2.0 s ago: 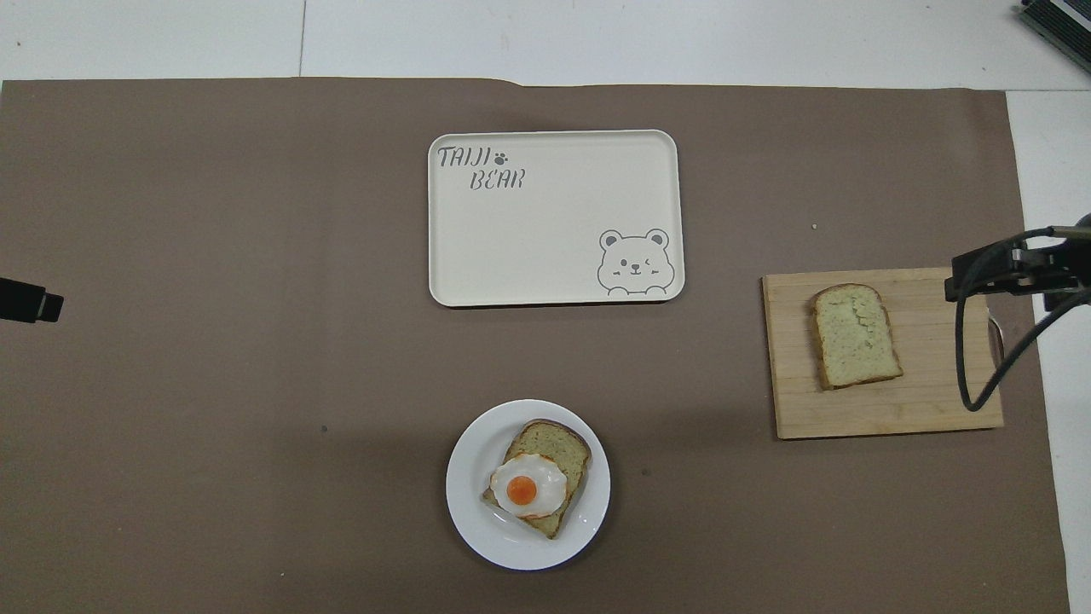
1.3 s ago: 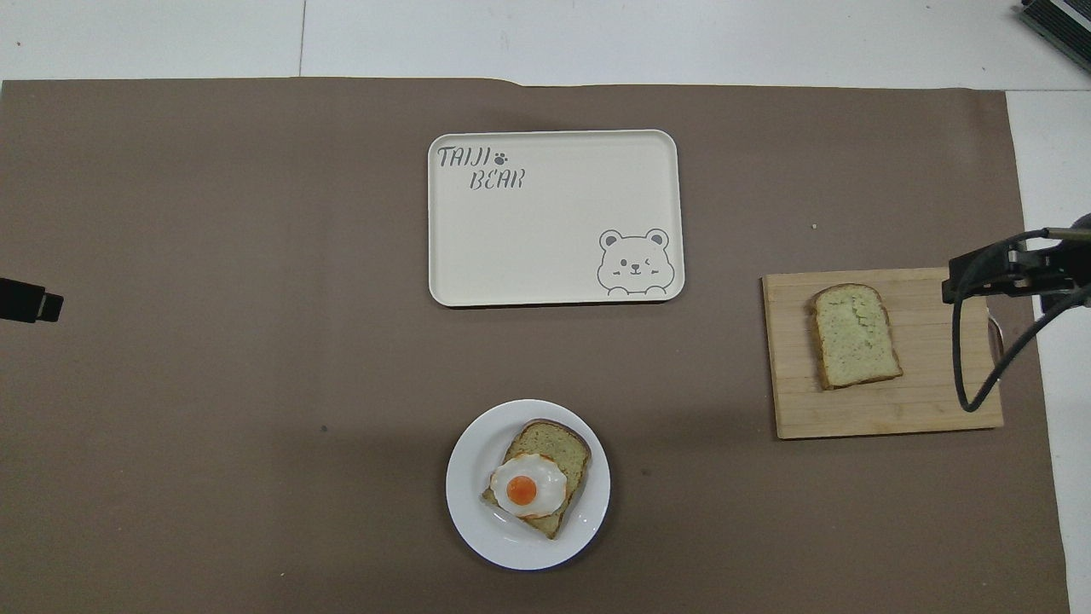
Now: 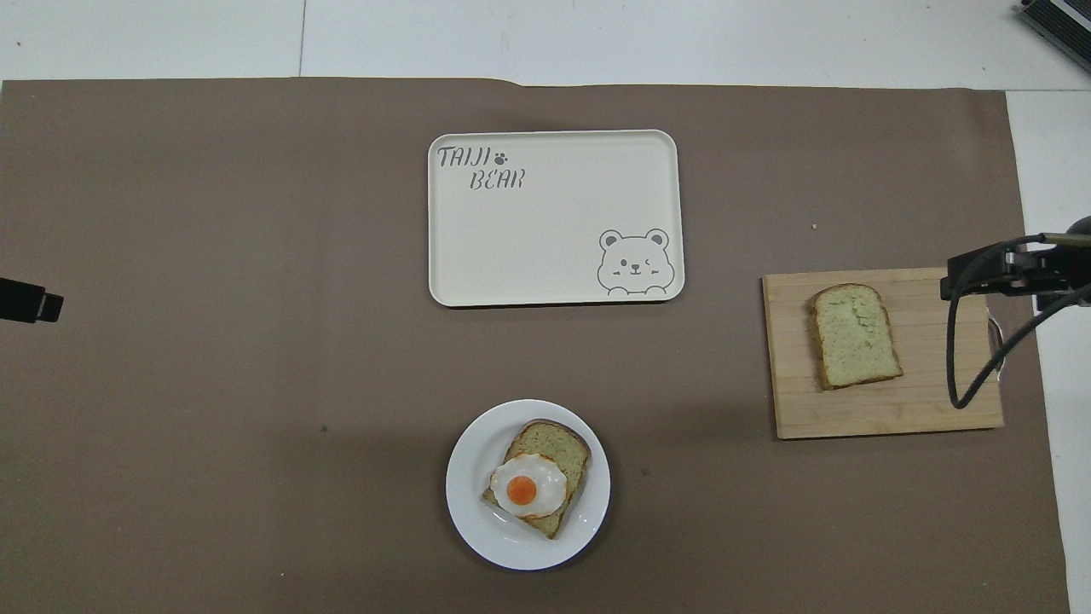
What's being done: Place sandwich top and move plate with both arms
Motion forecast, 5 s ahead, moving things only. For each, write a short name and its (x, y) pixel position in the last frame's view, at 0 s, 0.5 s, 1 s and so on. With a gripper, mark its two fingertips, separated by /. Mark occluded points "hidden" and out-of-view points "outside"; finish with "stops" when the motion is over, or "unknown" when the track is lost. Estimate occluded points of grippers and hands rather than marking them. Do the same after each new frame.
plain bread slice: (854, 336) (854, 336) (854, 336) (854, 336) (854, 336) (854, 336) (857, 336) (882, 336) (848, 338) (735, 348) (613, 381)
robot's right gripper: (1039, 299)/(947, 289) (1030, 303)/(943, 294) (981, 314)/(906, 312) (966, 325)/(901, 329) (928, 332)/(886, 335) (903, 338)/(875, 340) (890, 339)/(883, 339) (918, 338)/(914, 338) (883, 340)/(880, 340) (771, 347)/(767, 348) (650, 385)/(646, 385)

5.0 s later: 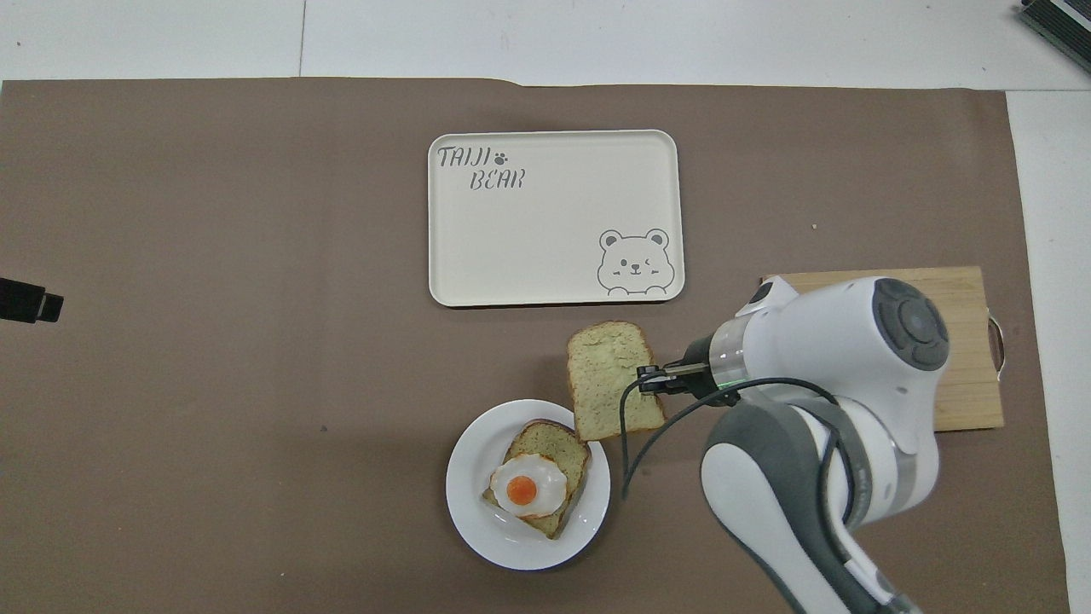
plain bread slice: (614, 380) (550, 440) (539, 462) (540, 464) (540, 464) (540, 464) (540, 464) (540, 464) (540, 464) (543, 462) (539, 437)
white round plate with egg toast: (528, 484) (528, 484) (528, 484) (528, 484) (528, 484) (528, 484) (528, 484) (528, 484) (528, 484) (530, 484) (523, 460)
robot's left gripper: (47, 310)/outside (47, 310)/outside (47, 310)/outside (47, 312)/outside (69, 333)/outside (180, 359)/(110, 347) (351, 367)/(298, 363) (443, 419)/(395, 411) (475, 455)/(428, 449) (482, 465)/(459, 463) (472, 456)/(465, 455)
robot's right gripper: (650, 384)/(647, 385) (584, 443)/(580, 444) (572, 470)/(568, 470) (580, 459)/(541, 457) (664, 389)/(595, 382) (822, 320)/(743, 320) (1027, 288)/(942, 294) (1052, 299)/(963, 298) (1088, 315)/(994, 312) stops

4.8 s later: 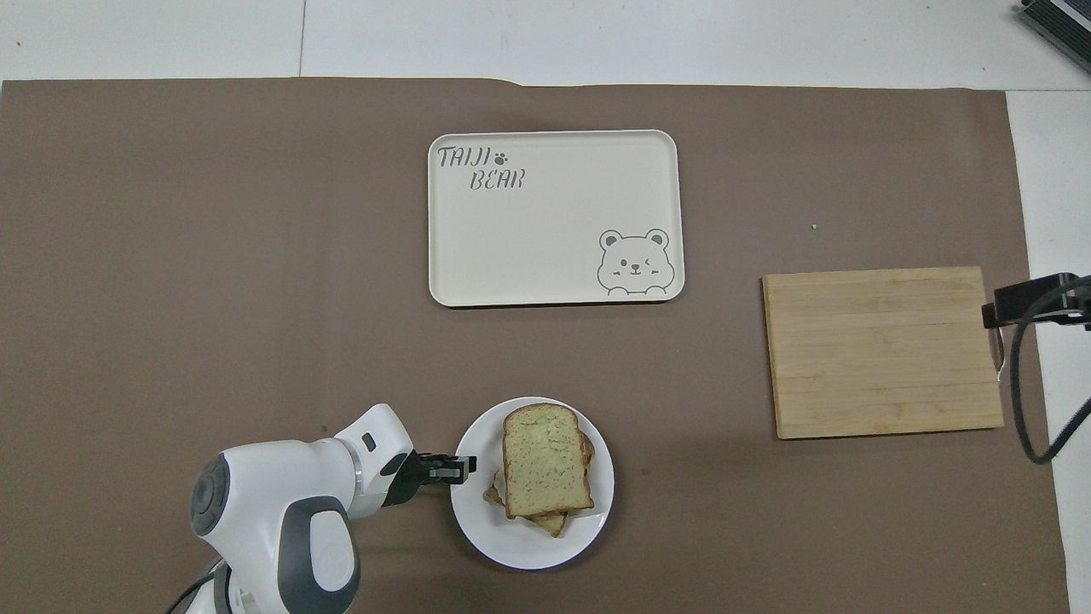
plain bread slice: (545, 460) (530, 406) (515, 346) (521, 257) (548, 213) (571, 209) stops
white round plate with egg toast: (532, 483) (511, 430) (493, 371) (500, 284) (529, 238) (553, 233) (565, 237) stops
robot's left gripper: (475, 461)/(467, 460) (458, 424)/(454, 424) (427, 344)/(425, 344) (429, 253)/(427, 254) (462, 202)/(459, 203) (492, 209)/(490, 210) (513, 215)/(501, 216) (504, 197)/(462, 201) (417, 151)/(370, 155) (285, 174)/(223, 159) (167, 200)/(85, 168)

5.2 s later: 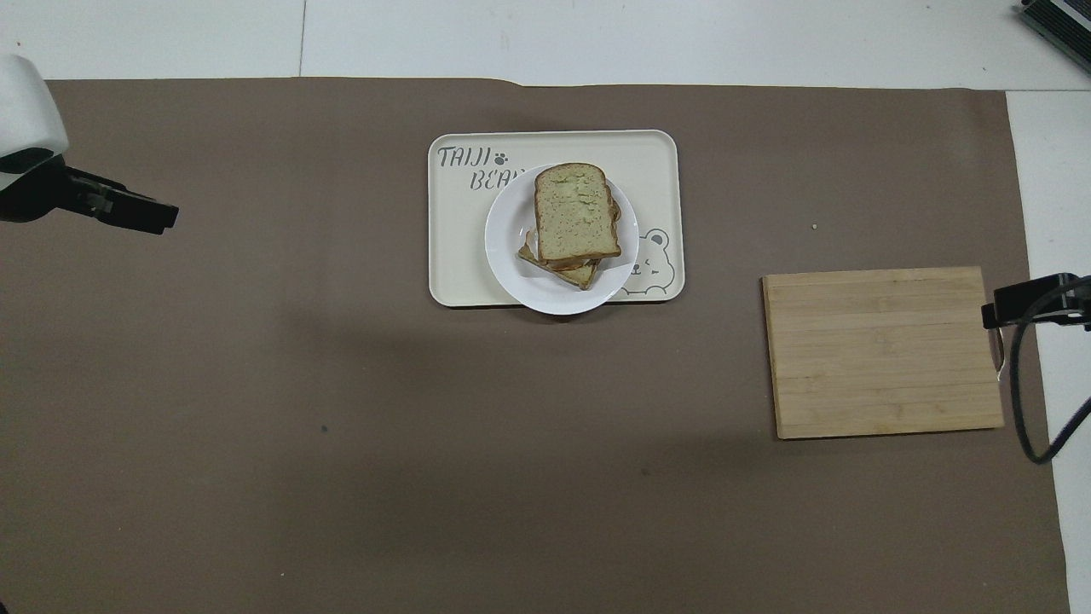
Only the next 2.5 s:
robot's left gripper: (166, 216)/(87, 185) (133, 256)/(52, 234) (24, 285)/outside (49, 303)/outside (54, 310)/outside (49, 302)/outside

